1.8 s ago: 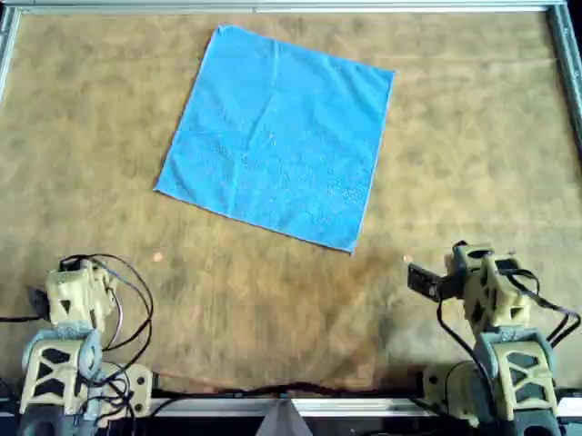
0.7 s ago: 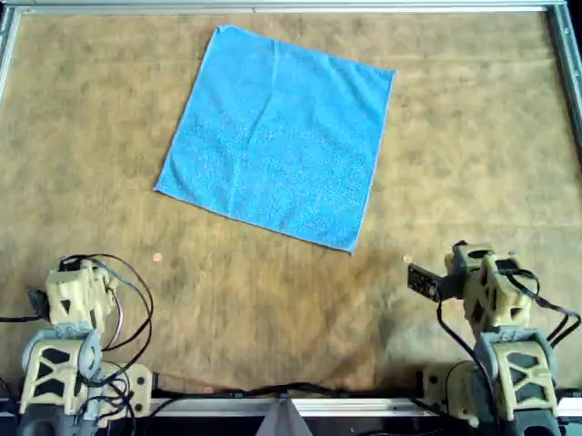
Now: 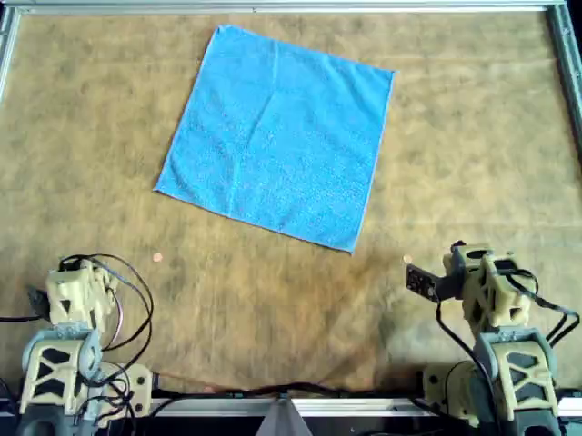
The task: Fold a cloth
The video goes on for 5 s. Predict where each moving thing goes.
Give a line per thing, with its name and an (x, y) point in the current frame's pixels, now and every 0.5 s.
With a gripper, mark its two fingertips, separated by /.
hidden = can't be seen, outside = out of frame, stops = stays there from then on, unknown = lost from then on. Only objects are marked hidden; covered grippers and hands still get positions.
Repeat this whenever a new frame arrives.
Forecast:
left gripper: (98, 267)/(103, 269) (98, 267)/(103, 269) (100, 257)/(105, 259) (102, 247)/(107, 248) (114, 231)/(121, 233) (134, 212)/(141, 213) (153, 194)/(162, 194) (164, 183)/(172, 180) (168, 179)/(176, 175) stops
right gripper: (454, 245)/(459, 242) (454, 245)/(459, 242) (435, 240)/(440, 235) (417, 234)/(421, 228) (397, 234)/(399, 227) (375, 237)/(374, 230) (354, 240)/(350, 234) (346, 233)/(339, 225) (345, 230)/(338, 223) (345, 229)/(341, 225) (346, 228)/(345, 225)

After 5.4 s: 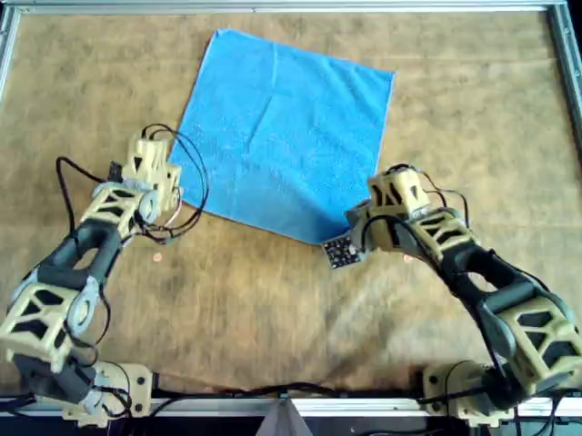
blue cloth: (280, 139) (283, 151) (285, 159) (285, 149) (286, 128) (287, 118) stops
left gripper: (170, 178)/(174, 178) (183, 212)/(187, 212) (185, 224)/(189, 224) (189, 197)/(193, 197) (199, 149)/(203, 149) (196, 112)/(200, 112) (197, 102)/(201, 102) (197, 99)/(201, 98) (192, 97)/(199, 90) (183, 86)/(192, 81) (175, 75)/(186, 72)
right gripper: (347, 227)/(346, 224) (378, 219)/(377, 217) (385, 220)/(384, 218) (383, 189)/(382, 187) (379, 136)/(379, 134) (380, 107)/(380, 105) (378, 104)/(378, 101) (376, 103)/(378, 95) (386, 100)/(391, 81) (414, 84)/(421, 63) (443, 69)/(451, 45)

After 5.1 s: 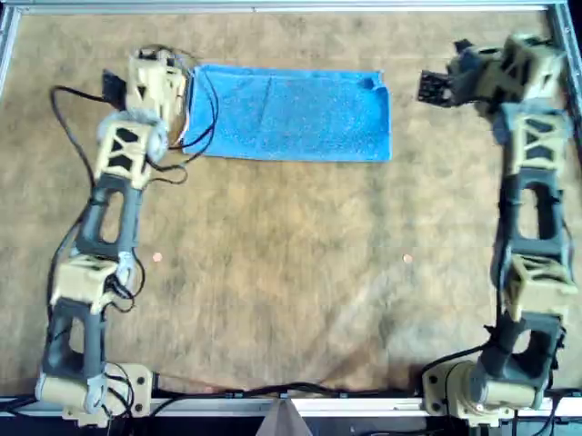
left gripper: (173, 73)/(185, 70) (121, 114)/(137, 122) (109, 151)/(126, 165) (108, 187)/(123, 206) (118, 208)/(133, 227) (111, 217)/(125, 236) (115, 216)/(127, 239) (145, 190)/(153, 204) (172, 167)/(179, 169) (191, 148)/(198, 140) (197, 137)/(203, 126)
right gripper: (448, 66)/(457, 42) (469, 112)/(470, 92) (465, 156)/(469, 137) (455, 201)/(463, 182) (446, 226)/(456, 210) (436, 238)/(446, 221) (431, 235)/(440, 218) (408, 219)/(414, 193) (394, 182)/(393, 164) (382, 153)/(381, 138) (378, 143)/(380, 125)

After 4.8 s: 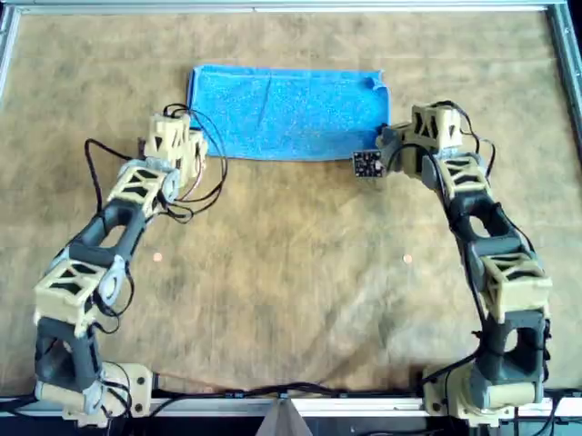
blue cloth: (287, 114) (287, 114) (287, 114) (287, 116) (286, 129) (284, 149) (284, 190) (284, 193) stops
left gripper: (195, 140)/(202, 129) (200, 134)/(206, 122) (202, 131)/(206, 127) (201, 130)/(205, 129) (197, 141)/(201, 140) (190, 159)/(194, 158) (190, 208)/(194, 207) (185, 220)/(192, 216) (164, 215)/(169, 228) (149, 221)/(159, 238) (143, 219)/(153, 236)
right gripper: (378, 143)/(380, 125) (378, 143)/(380, 125) (379, 143)/(380, 134) (380, 143)/(381, 139) (383, 152)/(384, 148) (388, 167)/(389, 163) (390, 204)/(391, 201) (394, 211)/(395, 203) (400, 239)/(400, 219) (404, 261)/(406, 240) (398, 255)/(397, 236)

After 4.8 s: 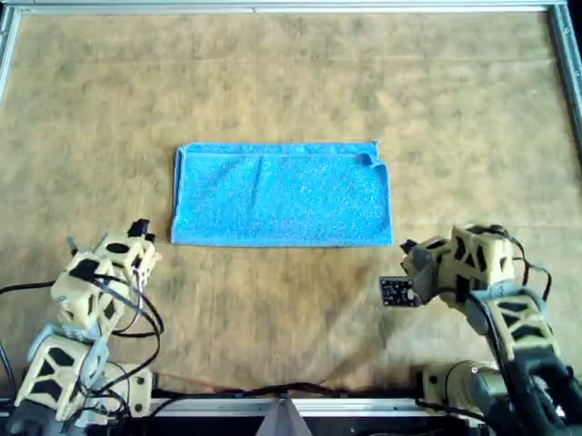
blue cloth: (282, 194) (282, 194) (282, 194) (282, 194) (282, 194) (271, 191) (243, 183) (227, 190) (223, 190) stops
right gripper: (402, 265)/(402, 243) (391, 239)/(389, 224) (373, 240)/(366, 226) (371, 230)/(366, 219) (372, 226)/(371, 221) (342, 184)/(341, 180) (247, 181)/(247, 177) (197, 206)/(197, 201) (194, 209)/(194, 202) (221, 203)/(219, 192) (277, 185)/(277, 173)

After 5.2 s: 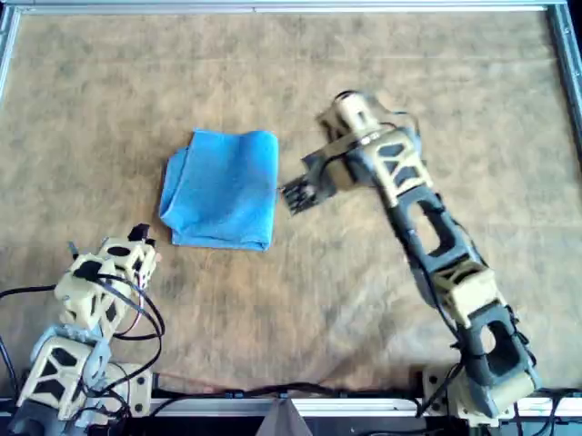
left gripper: (145, 224)/(154, 242) (145, 224)/(154, 242) (129, 228)/(136, 239) (121, 233)/(127, 240) (115, 238)/(121, 242) (112, 252)/(117, 255) (107, 265)/(112, 267) stops
right gripper: (307, 174)/(309, 163) (407, 136)/(409, 124) (460, 191)/(467, 180) (465, 208)/(472, 201) (457, 216)/(465, 212) (452, 235)/(459, 231) (444, 258)/(449, 253) (442, 263)/(447, 257) stops

